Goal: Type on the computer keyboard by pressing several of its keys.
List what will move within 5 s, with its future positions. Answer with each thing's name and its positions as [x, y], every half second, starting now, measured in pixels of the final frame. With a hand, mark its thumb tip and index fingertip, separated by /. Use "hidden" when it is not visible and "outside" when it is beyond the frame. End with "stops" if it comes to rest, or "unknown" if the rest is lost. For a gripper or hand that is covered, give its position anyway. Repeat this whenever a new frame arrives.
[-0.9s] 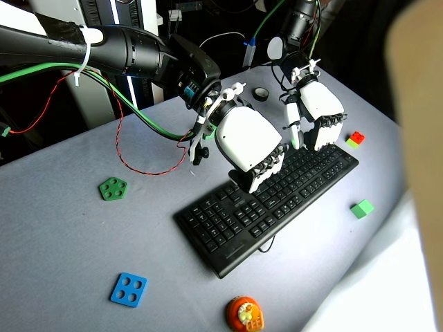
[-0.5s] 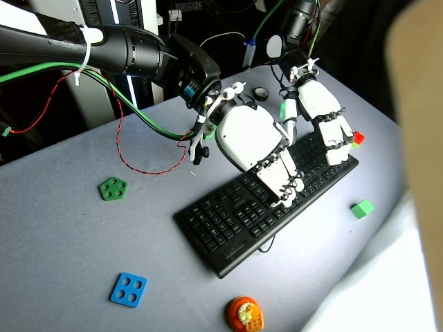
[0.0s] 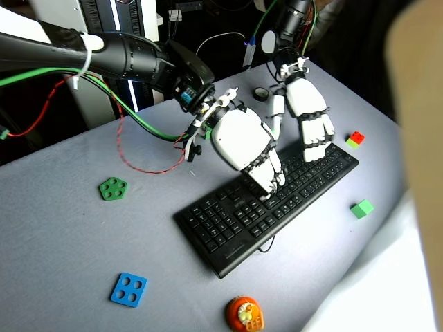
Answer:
left white robot hand: [271, 148]/[282, 181] [276, 154]/[288, 179] [276, 155]/[285, 180] [278, 155]/[288, 178] [278, 154]/[288, 178] [275, 148]/[288, 176] [266, 147]/[278, 173] stops
right white robot hand: [276, 138]/[308, 160] [270, 136]/[299, 165] [272, 137]/[302, 167] [275, 138]/[307, 167] [278, 139]/[307, 167] [281, 140]/[307, 166] [281, 149]/[311, 169] [285, 153]/[314, 172] [286, 155]/[320, 172] [288, 151]/[326, 170] [295, 142]/[333, 163]

